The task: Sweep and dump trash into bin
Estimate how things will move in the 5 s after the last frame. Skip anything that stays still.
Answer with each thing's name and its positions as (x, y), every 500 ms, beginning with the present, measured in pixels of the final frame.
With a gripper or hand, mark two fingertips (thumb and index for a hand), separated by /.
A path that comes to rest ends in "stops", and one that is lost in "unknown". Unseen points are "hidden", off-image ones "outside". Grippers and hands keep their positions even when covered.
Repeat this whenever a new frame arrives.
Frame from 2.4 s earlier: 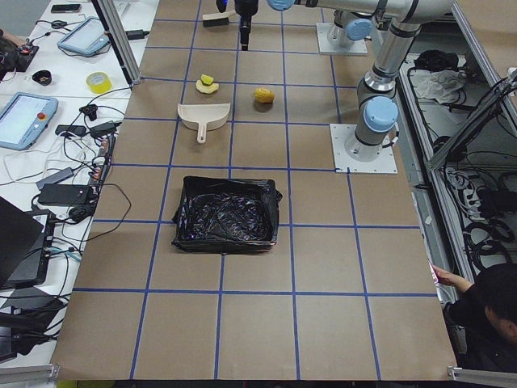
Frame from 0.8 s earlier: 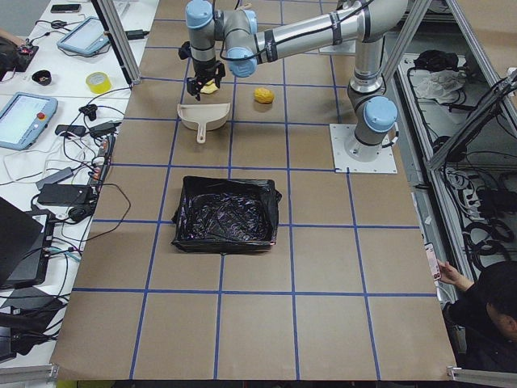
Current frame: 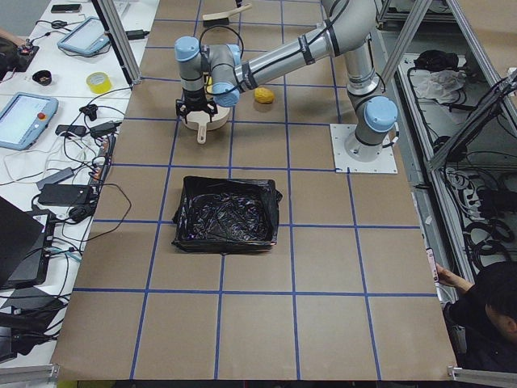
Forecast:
hand brush with black bristles: (223, 18) (223, 18) (223, 18) (223, 19) (223, 24) (223, 28) (223, 32) hidden hidden hidden hidden
robot's left gripper: (189, 124)/(211, 122) (192, 132)/(214, 131) (194, 135)/(214, 134) (199, 136)/(209, 136) (201, 137)/(209, 136) (201, 136)/(209, 136) (201, 137)/(209, 137) (202, 136)/(210, 135) (203, 132)/(211, 132) stops
robot's right gripper: (238, 10)/(232, 0) (242, 16)/(235, 8) (244, 15)/(239, 8) (244, 14)/(241, 11) (243, 13)/(241, 11) (244, 15)/(243, 11) (245, 37)/(244, 32) (241, 60)/(241, 56) (239, 81)/(240, 77) (243, 96)/(244, 93) (244, 81)/(244, 77)

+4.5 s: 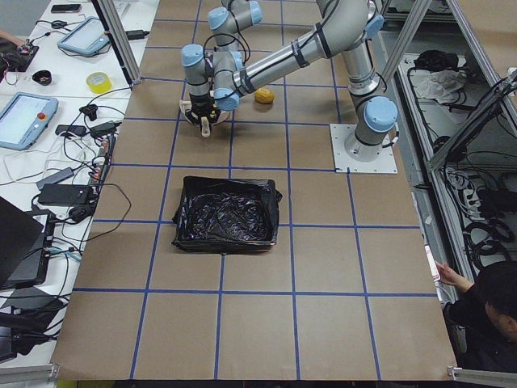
beige dustpan: (205, 114) (207, 115) (213, 116) (227, 118) (241, 120) (252, 121) (250, 122) (242, 121) (239, 119) (235, 117) (233, 117)
yellow sponge piece: hidden hidden (218, 115) (233, 117) (248, 118) (259, 119) (257, 119) (250, 117) hidden hidden hidden
orange-yellow potato-like lump: (263, 95) (263, 95) (263, 95) (263, 95) (263, 95) (262, 98) (258, 106) hidden hidden hidden hidden
robot's left gripper: (203, 131)/(210, 130) (202, 130)/(210, 129) (209, 137)/(216, 137) (231, 141)/(238, 141) (249, 139)/(256, 138) (249, 136)/(257, 136) (245, 136)/(253, 136) (239, 133)/(247, 133) (232, 128)/(240, 128) stops
robot's right gripper: (243, 96)/(244, 93) (243, 83)/(244, 79) (269, 58)/(269, 53) (298, 60)/(299, 56) (312, 72)/(313, 68) (301, 92)/(302, 88) (287, 108)/(288, 104) (283, 112)/(283, 108) (283, 104)/(283, 100) (278, 95)/(278, 90) (275, 84)/(275, 80)

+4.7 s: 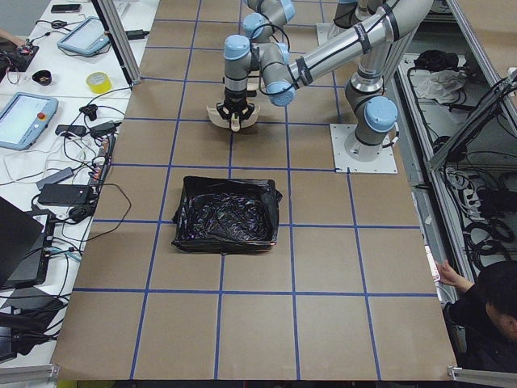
hand brush with black bristles: (263, 89) (258, 87) (255, 86) hidden hidden hidden hidden hidden (233, 44) (227, 31) (218, 11)
orange-yellow potato-like lump: hidden hidden (241, 100) (240, 106) (239, 112) hidden hidden hidden hidden hidden (225, 113)
robot's left gripper: (231, 127)/(239, 127) (230, 129)/(238, 129) (231, 133)/(239, 133) (233, 137)/(241, 136) (230, 139)/(244, 137) (230, 138)/(244, 137) (233, 139)/(241, 138) (233, 139)/(241, 138) (233, 137)/(240, 136) (233, 136)/(240, 136) (232, 142)/(240, 140)
robot's right gripper: (276, 89)/(275, 85) (277, 83)/(276, 79) (281, 88)/(281, 84) (282, 97)/(283, 93) (279, 108)/(280, 105) (276, 110)/(276, 107) (274, 100)/(274, 96) (271, 87)/(271, 83) (259, 56)/(260, 52) (246, 26)/(246, 22) (239, 12)/(238, 9)

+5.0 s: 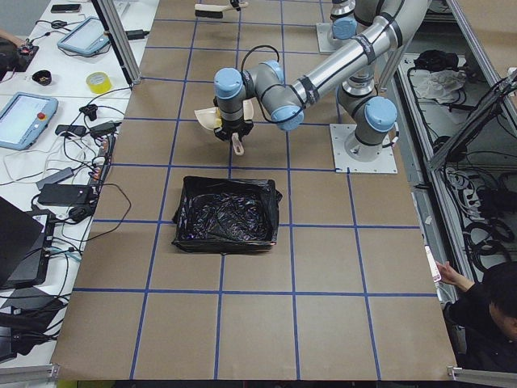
beige dustpan: (227, 121) (225, 149) (223, 176) (229, 199) (236, 218) (236, 212) (228, 189) (210, 143) (200, 122) stops
yellow sponge piece: hidden hidden (234, 175) hidden hidden hidden (236, 237) stops
pale curved bread piece: (229, 126) (229, 153) (229, 180) (233, 197) (236, 211) (224, 224) (217, 232) stops
orange-yellow potato-like lump: (225, 113) (223, 138) (222, 162) (229, 181) (237, 196) (240, 197) stops
human hand on the right: (439, 272)/(436, 262) (439, 272)/(436, 262) (439, 272)/(435, 261) (437, 275)/(433, 261) (436, 278)/(432, 262) (438, 275)/(433, 262) (438, 275)/(434, 262) (437, 278)/(434, 262) (438, 278)/(434, 261) (438, 277)/(439, 258) (438, 275)/(445, 254)
robot's left gripper: (232, 143)/(240, 141) (238, 167)/(245, 162) (251, 196)/(258, 190) (264, 220)/(272, 213) (257, 220)/(266, 214) (252, 212)/(262, 207) (239, 202)/(249, 198) (212, 157)/(222, 155) (199, 133)/(207, 132) (193, 133)/(201, 133) (194, 132)/(202, 133)
robot's right gripper: (239, 12)/(238, 9) (241, 16)/(241, 12) (242, 18)/(242, 15) (239, 20)/(239, 12) (234, 6)/outside outside outside outside stops

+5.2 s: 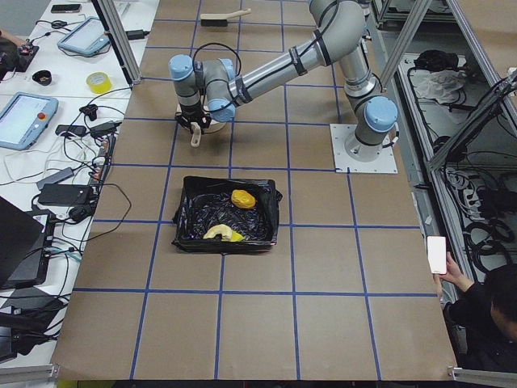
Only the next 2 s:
robot's left gripper: (194, 132)/(202, 133) (185, 123)/(207, 123) (191, 92)/(212, 87) (215, 67)/(230, 56) (243, 53)/(249, 38)

